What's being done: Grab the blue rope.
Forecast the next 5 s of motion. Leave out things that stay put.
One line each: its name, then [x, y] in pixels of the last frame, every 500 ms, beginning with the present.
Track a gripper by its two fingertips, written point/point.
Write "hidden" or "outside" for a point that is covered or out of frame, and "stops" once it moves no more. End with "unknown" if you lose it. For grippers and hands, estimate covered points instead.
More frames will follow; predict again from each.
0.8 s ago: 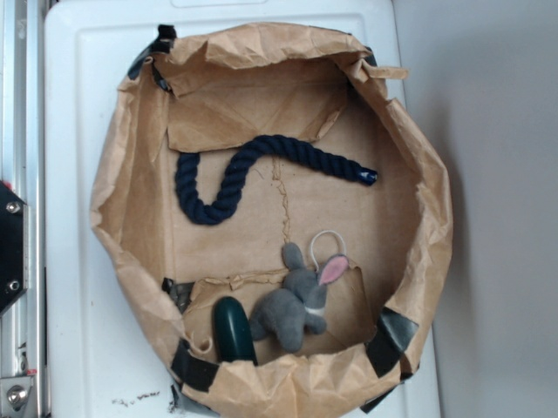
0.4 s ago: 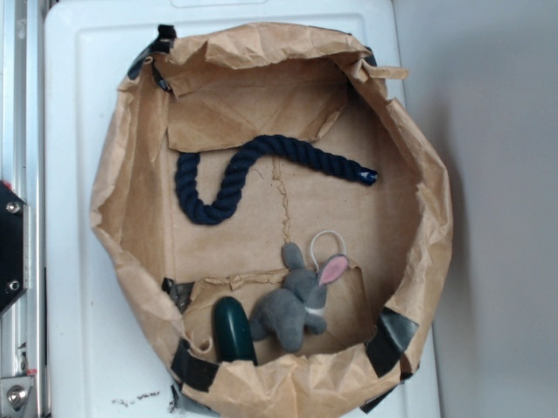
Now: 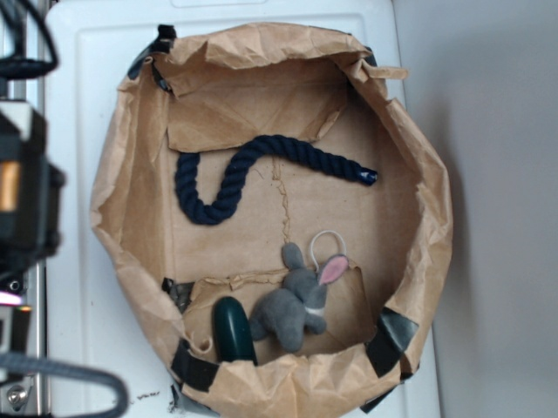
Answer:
gray plush rabbit: [295, 304] hidden hidden hidden hidden [295, 304] [295, 304] [295, 304] [315, 310] stops
dark green toy cucumber: [235, 334] hidden hidden [235, 334] [235, 334] [235, 334] [235, 334] [235, 334] [264, 327] stops
black robot gripper: outside outside [232, 332]/[241, 205] [280, 325]/[292, 200] [288, 318]/[301, 192] [298, 271]/[310, 150] [285, 253]/[297, 139] [278, 242]/[292, 135] [306, 255]/[321, 153] [318, 244]/[332, 147] [316, 227]/[330, 134]

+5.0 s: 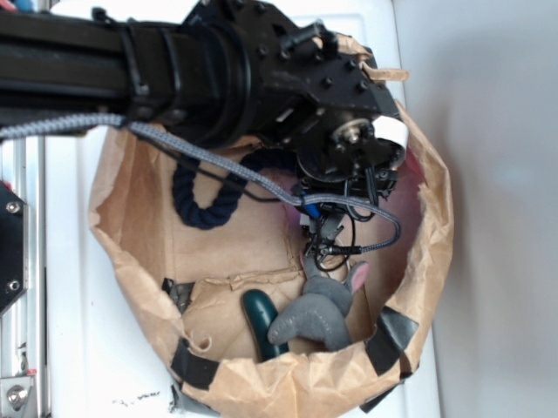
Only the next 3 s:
dark blue rope: [251, 177] [251, 177] [251, 177] [251, 177] [251, 180] [249, 186] [248, 193]
black robot gripper: [316, 227]/[330, 134] [310, 230]/[327, 136] [305, 225]/[320, 132] [298, 212]/[311, 134] [290, 190]/[297, 152] [286, 195]/[292, 162] [282, 199]/[288, 172]

